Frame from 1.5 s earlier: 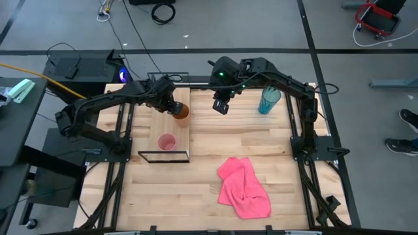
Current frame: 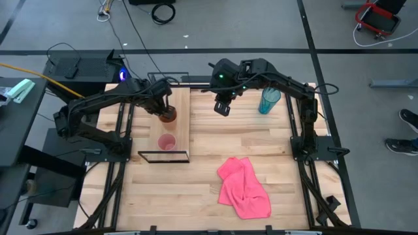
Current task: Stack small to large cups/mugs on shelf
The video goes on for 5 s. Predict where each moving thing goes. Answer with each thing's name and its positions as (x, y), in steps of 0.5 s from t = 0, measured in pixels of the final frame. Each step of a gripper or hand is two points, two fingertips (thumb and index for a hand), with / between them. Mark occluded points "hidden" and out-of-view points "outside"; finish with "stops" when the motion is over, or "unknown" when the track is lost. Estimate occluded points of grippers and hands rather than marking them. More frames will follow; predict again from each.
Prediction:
robot's right gripper: (215, 101)/(216, 99) (215, 106)/(216, 103) (217, 107)/(217, 104) (216, 107)/(217, 104) (216, 107)/(217, 104) (216, 107)/(217, 104) (219, 107)/(220, 105) (239, 93)/(240, 90) (286, 68)/(287, 66) (299, 90)/(301, 89) (287, 98)/(289, 97)

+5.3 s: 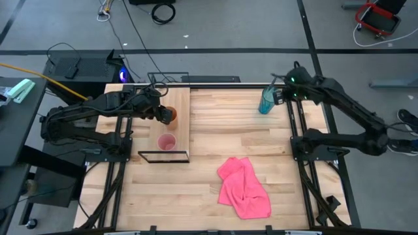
tall teal cup: (269, 101) (269, 101) (269, 101) (269, 101) (267, 101) (264, 101) (258, 99) (237, 90) (215, 81) (204, 96) (204, 99)
hand on the left: outside outside outside outside outside outside outside outside (383, 62)/(383, 68) (357, 78)/(360, 84) (281, 16)/(283, 22)
robot's right gripper: (281, 94)/(283, 93) (278, 92)/(281, 92) (278, 95)/(282, 95) (275, 95)/(279, 95) (274, 96)/(278, 96) (276, 96)/(276, 96) (268, 92)/(269, 92) (248, 69)/(248, 69) (223, 73)/(223, 73) (210, 87)/(210, 87) (209, 90)/(209, 90)

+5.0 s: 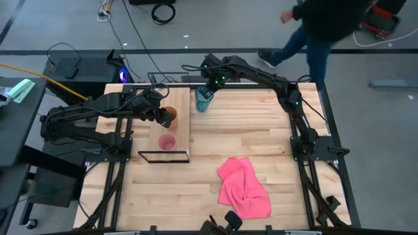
hand on the left: (281, 16)/(283, 22) (241, 13)/(243, 18) (201, 9)/(204, 14) outside outside (80, 8)/(86, 12) outside outside outside outside outside
robot's left gripper: (167, 111)/(170, 113) (167, 111)/(171, 113) (168, 110)/(171, 112) (175, 104)/(178, 106) (187, 94)/(190, 96) (191, 81)/(194, 82) (203, 79)/(205, 80) (197, 77)/(201, 79) (197, 84)/(200, 85) (196, 86)/(200, 87) (198, 89)/(202, 90)
robot's right gripper: (209, 90)/(209, 90) (209, 91)/(209, 91) (208, 91)/(209, 90) (207, 91)/(209, 90) (207, 91)/(209, 89) (209, 84)/(212, 82) (230, 84)/(234, 81) (240, 108)/(243, 106) (242, 115)/(245, 113) stops

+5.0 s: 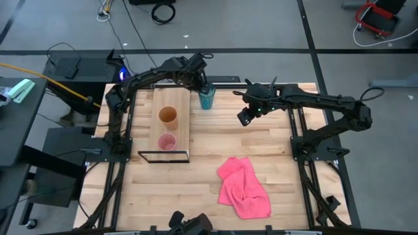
tall teal cup: (207, 97) (207, 98) (196, 97) (182, 94) (171, 92) stops
robot's left gripper: (198, 89)/(202, 90) (200, 89)/(200, 89) (195, 84)/(195, 84) (168, 76)/(168, 76) (165, 84)/(165, 84) (162, 80)/(162, 80) (163, 82)/(164, 82) (162, 84)/(163, 84) (159, 85)/(162, 86) (155, 79)/(158, 80) (168, 82)/(171, 84)
robot's right gripper: (240, 116)/(242, 114) (239, 116)/(242, 114) (240, 116)/(242, 114) (240, 116)/(242, 114) (239, 116)/(241, 114) (237, 115)/(240, 113) (237, 115)/(240, 112) (237, 115)/(240, 112) (237, 115)/(239, 112) (237, 115)/(240, 112) (238, 126)/(239, 124)

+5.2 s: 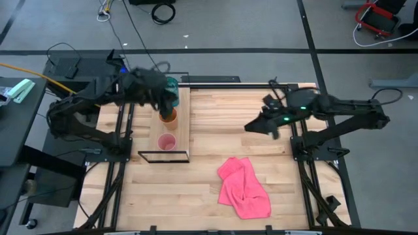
robot's left gripper: (175, 93)/(177, 96) (177, 124)/(179, 128) (177, 139)/(178, 143) (158, 109)/(159, 113) (142, 76)/(145, 79) (128, 56)/(133, 57) (97, 44)/(102, 44) (83, 65)/(88, 65) (88, 75)/(92, 75) (86, 86)/(90, 85) (102, 90)/(106, 90)
robot's right gripper: (244, 130)/(244, 127) (264, 139)/(261, 136) (286, 150)/(281, 146) (314, 150)/(307, 147) (308, 139)/(302, 135) (292, 117)/(288, 112) (297, 97)/(295, 91) (298, 106)/(295, 101) (325, 119)/(322, 113) (315, 115)/(313, 109) (284, 115)/(283, 110)

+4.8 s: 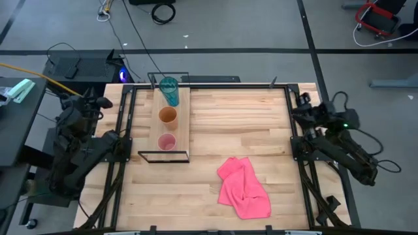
hand on the left: outside outside outside outside outside (131, 1)/(127, 4) (157, 1)/(153, 4) (210, 16)/(206, 20) (280, 37)/(275, 41) (341, 68)/(337, 72) (387, 98)/(382, 102)
robot's left gripper: (90, 88)/(93, 87) (116, 86)/(119, 86) (128, 85)/(130, 85) (129, 86)/(132, 86) (129, 87)/(132, 87) (132, 90)/(135, 91) stops
robot's right gripper: (293, 114)/(292, 109) (283, 117)/(281, 112) (284, 117)/(283, 112) (282, 117)/(281, 112) (277, 119)/(276, 115) (264, 117)/(264, 113) stops

